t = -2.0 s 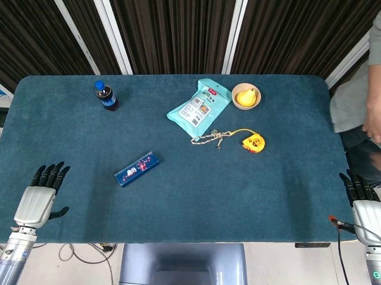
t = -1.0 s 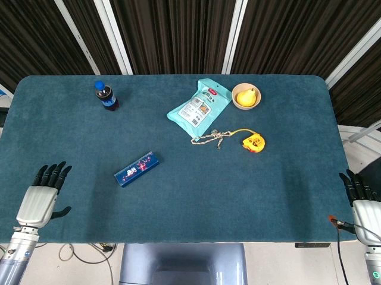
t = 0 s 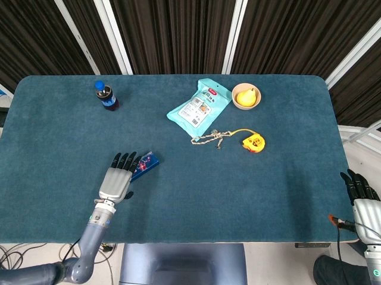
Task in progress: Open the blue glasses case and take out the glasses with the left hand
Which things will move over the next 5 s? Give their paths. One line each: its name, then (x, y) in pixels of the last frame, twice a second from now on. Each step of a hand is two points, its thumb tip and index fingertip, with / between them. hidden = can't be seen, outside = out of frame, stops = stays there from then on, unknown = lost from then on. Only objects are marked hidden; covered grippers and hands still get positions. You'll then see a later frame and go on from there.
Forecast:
blue glasses case: (137, 169) (137, 166) (135, 166) (135, 166) (135, 166) (135, 166) (136, 166) (136, 166) (137, 160) stops
left robot hand: (133, 192)/(141, 157) (129, 179)/(135, 143) (118, 175)/(123, 139) (119, 175)/(126, 142) (121, 174)/(130, 144) (122, 173)/(131, 145) (123, 170)/(132, 145) (124, 167)/(132, 146) (124, 154)/(131, 132) (129, 159)/(136, 132) (114, 180)/(123, 155)

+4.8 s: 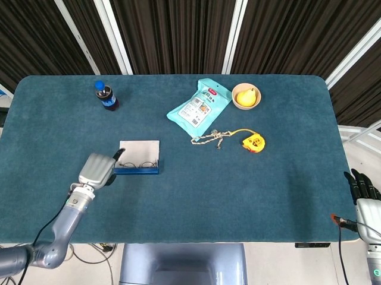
blue glasses case: (138, 158) (138, 158) (137, 159) (136, 167) (135, 175) (135, 178) (135, 178) (127, 184) (119, 197) (113, 209) (113, 209)
wire-frame glasses: (138, 166) (138, 166) (138, 167) (141, 172) (143, 177) (143, 178) (143, 178) (136, 182) (124, 190) (114, 197) (114, 197)
left robot hand: (115, 175)/(124, 149) (112, 186)/(120, 165) (113, 186)/(120, 167) (122, 196)/(129, 178) (140, 202)/(152, 182) (150, 191)/(166, 169) (151, 181)/(165, 162) (139, 179)/(148, 162) (119, 186)/(126, 171) (102, 194)/(110, 177) (108, 194)/(118, 172)

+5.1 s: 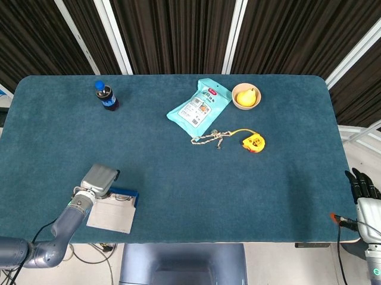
blue glasses case: (113, 209) (113, 209) (113, 209) (113, 204) (116, 188) (117, 179) (117, 175) (117, 170) (119, 166) stops
wire-frame glasses: (114, 197) (114, 197) (113, 197) (113, 192) (115, 178) (115, 183) (115, 182) (115, 178) stops
left robot hand: (110, 194)/(119, 172) (114, 196)/(122, 176) (115, 196)/(123, 177) (115, 191)/(122, 173) (117, 176)/(124, 158) (118, 167)/(124, 149) (118, 163)/(124, 145) (117, 159)/(121, 141) (115, 160)/(118, 137) (109, 174)/(113, 155) (111, 175)/(115, 159)

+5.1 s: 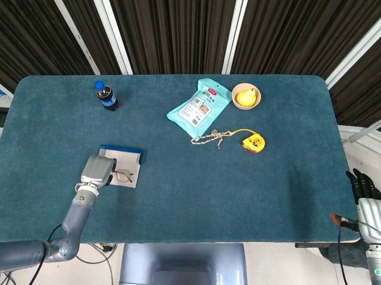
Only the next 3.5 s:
wire-frame glasses: (115, 175) (115, 175) (115, 175) (117, 176) (129, 180) (153, 185) (166, 185) (166, 185)
left robot hand: (112, 176)/(115, 160) (116, 173)/(120, 159) (114, 173)/(118, 159) (117, 175)/(120, 163) (129, 178)/(132, 166) (152, 186)/(157, 170) (156, 188)/(162, 164) (143, 185)/(151, 158)

